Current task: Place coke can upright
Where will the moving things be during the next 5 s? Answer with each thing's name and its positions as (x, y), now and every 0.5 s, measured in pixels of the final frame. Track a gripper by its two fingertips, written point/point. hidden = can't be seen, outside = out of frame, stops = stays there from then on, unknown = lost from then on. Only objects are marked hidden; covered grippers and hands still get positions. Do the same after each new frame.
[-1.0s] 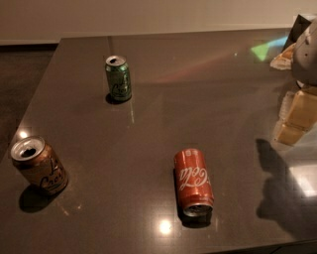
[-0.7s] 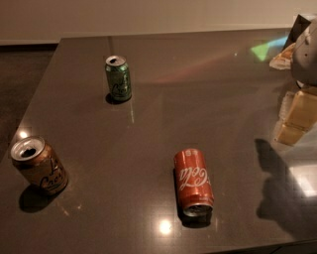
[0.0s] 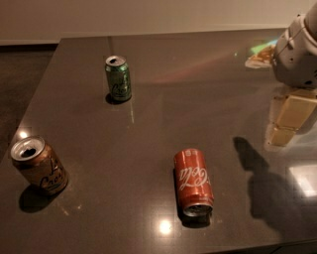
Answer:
red Coca-Cola can: (193, 182) (193, 182) (193, 182) (193, 182) (193, 182) (193, 182) (191, 182) (190, 181) (189, 180) (182, 171) (173, 161)
robot gripper: (246, 65)/(268, 149) (208, 77)/(259, 160) (183, 99)/(254, 174) (164, 122)/(249, 186) (151, 142)/(245, 195) (144, 153)/(238, 197) (156, 165)/(223, 192) (170, 174)/(210, 187) (171, 171)/(209, 185) (166, 160)/(202, 181) (163, 145)/(189, 173)

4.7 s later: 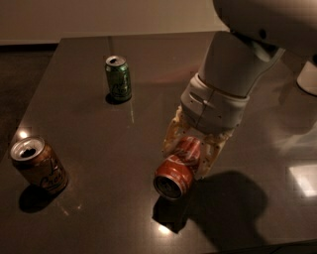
red Coca-Cola can: (179, 167) (171, 158) (165, 149) (161, 142) (155, 137) (154, 137) (154, 137) (152, 135) (154, 137) (156, 139) (157, 139)
robot gripper: (164, 155)/(199, 179) (163, 140)/(185, 171) (163, 130)/(174, 163) (162, 125)/(165, 156) (158, 122)/(156, 151) (158, 124)/(154, 151) (158, 125)/(153, 151) (157, 124)/(152, 149) (159, 126)/(153, 150) (160, 128)/(155, 152) (162, 128)/(156, 154)

